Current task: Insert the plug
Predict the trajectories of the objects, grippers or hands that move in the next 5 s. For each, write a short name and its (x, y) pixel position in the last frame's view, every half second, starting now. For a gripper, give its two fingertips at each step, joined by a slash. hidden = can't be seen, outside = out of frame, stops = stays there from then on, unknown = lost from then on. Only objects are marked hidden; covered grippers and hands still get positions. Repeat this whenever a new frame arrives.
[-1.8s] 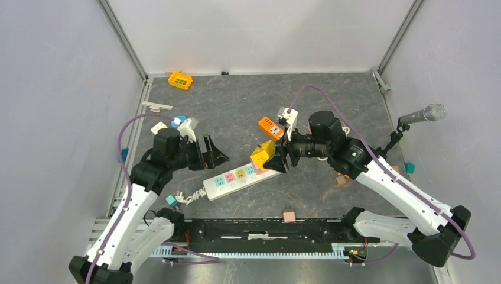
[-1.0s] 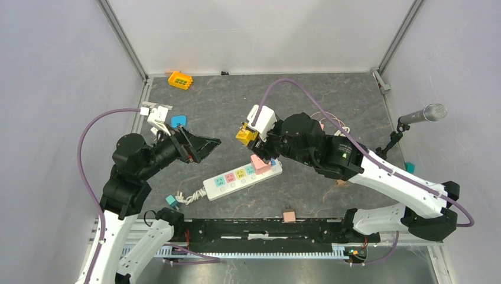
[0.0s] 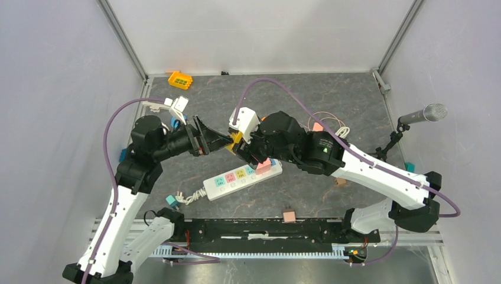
yellow cube plug: (236, 142) (230, 148) (228, 150) (237, 151) (233, 154) (233, 153) (240, 158) (265, 186) (271, 187) (262, 167) (262, 166)
white power strip: (243, 177) (243, 177) (243, 177) (243, 177) (243, 177) (243, 177) (243, 177) (243, 177) (243, 177) (233, 169) (231, 167)
pink cube plug: (261, 163) (261, 163) (261, 163) (261, 163) (261, 163) (261, 163) (261, 163) (261, 163) (261, 163) (250, 148) (248, 145)
robot's left gripper: (222, 141)/(232, 139) (230, 148)/(238, 145) (234, 152)/(240, 147) (239, 156)/(243, 144) (239, 160)/(235, 144) (239, 157)/(233, 141) (240, 161)/(235, 139) (219, 149)/(234, 140) (201, 168)/(211, 167) (225, 185)/(229, 184) (222, 170)/(225, 170)
robot's right gripper: (237, 153)/(246, 135) (231, 158)/(240, 141) (229, 158)/(240, 140) (253, 150)/(272, 138) (236, 157)/(251, 146) (225, 155)/(234, 146) (233, 159)/(242, 151) (260, 186)/(270, 179) (265, 189)/(277, 185) (257, 168)/(269, 166) (251, 160)/(263, 158)

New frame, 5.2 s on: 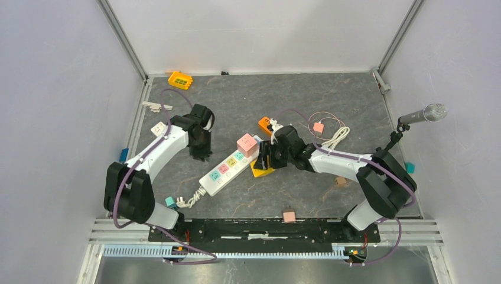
yellow cube plug: (262, 166) (257, 166) (261, 165) (265, 164) (267, 168) (262, 162) (264, 159) (261, 158) (254, 159) (250, 161) (248, 160)
white power strip: (231, 166) (232, 166) (242, 168) stops
pink cube plug: (247, 144) (245, 144) (244, 142) (244, 142) (244, 142) (236, 144) stops
robot's left gripper: (205, 160)/(209, 160) (205, 177)/(207, 177) (228, 188)/(230, 188) (219, 180)/(227, 179) (220, 198)/(227, 196) (237, 200)/(241, 198) (219, 179)/(229, 176) (199, 163)/(219, 160) (191, 163)/(212, 161) (186, 162)/(208, 158) (186, 162)/(207, 158)
robot's right gripper: (256, 166)/(267, 164) (251, 165)/(263, 164) (253, 164)/(265, 163) (258, 162)/(270, 159) (259, 167)/(271, 165) (254, 162)/(266, 159) (256, 158)/(269, 154) (255, 154)/(267, 152) (248, 157)/(259, 156) (240, 158)/(251, 157) (239, 158)/(252, 158)

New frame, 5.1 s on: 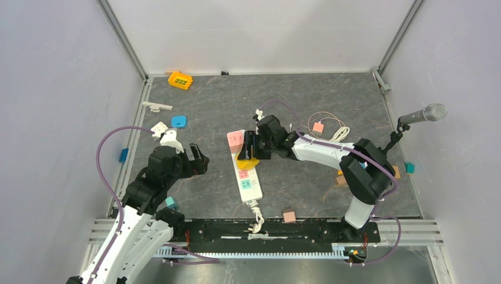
yellow cube plug: (247, 160) (247, 160) (247, 160) (246, 160) (244, 160) (243, 162) (242, 163) (241, 164) stops
robot's left gripper: (186, 162)/(207, 158) (187, 161)/(208, 157) (187, 160)/(208, 157) (187, 161)/(208, 157) (188, 161)/(209, 157) (188, 161)/(209, 157) (188, 161)/(209, 157) (188, 161)/(209, 158) (189, 162)/(210, 159) (193, 170)/(214, 166) (202, 176)/(218, 172)
robot's right gripper: (240, 158)/(252, 158) (241, 156)/(253, 156) (240, 157)/(253, 156) (238, 158)/(252, 157) (236, 159)/(250, 156) (234, 161)/(248, 157) (234, 164)/(248, 159) (232, 174)/(252, 164) (248, 164)/(269, 161) (264, 184)/(282, 185) (245, 193)/(261, 193)

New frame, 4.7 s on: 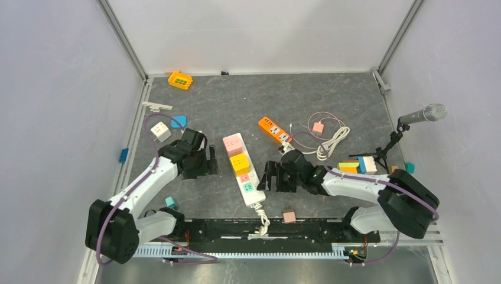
yellow cube plug: (240, 164) (234, 164) (252, 166) stops
white power strip: (244, 169) (239, 169) (256, 173) stops
pink cube plug: (233, 145) (233, 144) (264, 147) stops
white cube plug: (160, 131) (160, 131) (160, 131) (160, 131) hidden hidden (160, 131) (161, 132) (161, 133) (164, 133) (177, 136)
robot's left gripper: (197, 176)/(217, 172) (215, 175)/(224, 172) (233, 169)/(245, 167) (205, 142)/(227, 140) (187, 142)/(209, 136) (180, 122)/(200, 114) (162, 126)/(180, 115) (159, 132)/(175, 122) (153, 140)/(168, 129) (155, 134)/(165, 127) (171, 139)/(181, 131)
robot's right gripper: (257, 188)/(275, 189) (236, 198)/(251, 195) (239, 196)/(257, 192) (255, 178)/(274, 173) (267, 170)/(287, 165) (270, 161)/(287, 152) (273, 163)/(289, 153) (275, 164)/(289, 155) (272, 162)/(287, 154) (271, 158)/(286, 150) (270, 156)/(285, 148)

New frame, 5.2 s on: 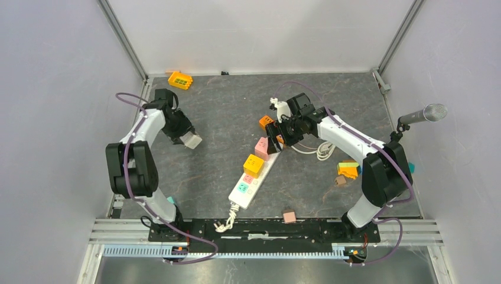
white cube plug: (191, 140) (203, 129) (214, 132) (225, 141) (232, 149) (228, 143) (231, 136) (236, 132) stops
robot's left gripper: (185, 142)/(195, 133) (195, 127)/(204, 119) (203, 135)/(211, 127) (215, 145)/(224, 138) (223, 151)/(233, 146) (217, 145)/(227, 141) (214, 113)/(222, 115) (206, 98)/(213, 102) (206, 124)/(221, 122) (195, 135)/(214, 128) (193, 138)/(213, 131)
robot's right gripper: (269, 152)/(284, 144) (264, 145)/(280, 138) (259, 132)/(273, 122) (261, 137)/(269, 114) (241, 159)/(240, 132) (236, 139)/(247, 118) (247, 111)/(260, 111) (241, 113)/(252, 116) (242, 124)/(259, 121) (231, 131)/(248, 123) (229, 130)/(246, 122)

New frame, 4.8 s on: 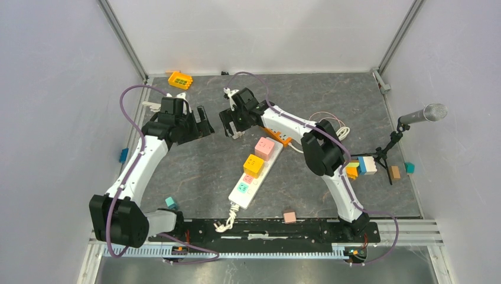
pink cube plug: (265, 147) (265, 147) (265, 147) (265, 147) (265, 147) (265, 147) (265, 147) (265, 147) (262, 147) (254, 145) (254, 144)
white cube plug: (236, 129) (240, 130) (245, 137) (251, 144) (253, 151) (248, 153) (247, 153) (230, 159) (221, 186) (240, 185) (233, 157)
robot's left gripper: (194, 138)/(213, 131) (193, 138)/(212, 130) (193, 132)/(210, 122) (208, 141)/(220, 128) (232, 154)/(243, 142) (246, 164)/(258, 154) (251, 162)/(260, 155) (220, 161)/(233, 158) (213, 193)/(227, 190) (239, 190)/(252, 188) (226, 160)/(240, 161)
robot's right gripper: (228, 133)/(244, 125) (233, 128)/(243, 122) (234, 127)/(244, 118) (247, 141)/(256, 130) (249, 158)/(255, 145) (245, 159)/(250, 145) (246, 159)/(252, 144) (268, 152)/(287, 146) (273, 165)/(290, 166) (253, 146)/(266, 148) (262, 140)/(278, 137)

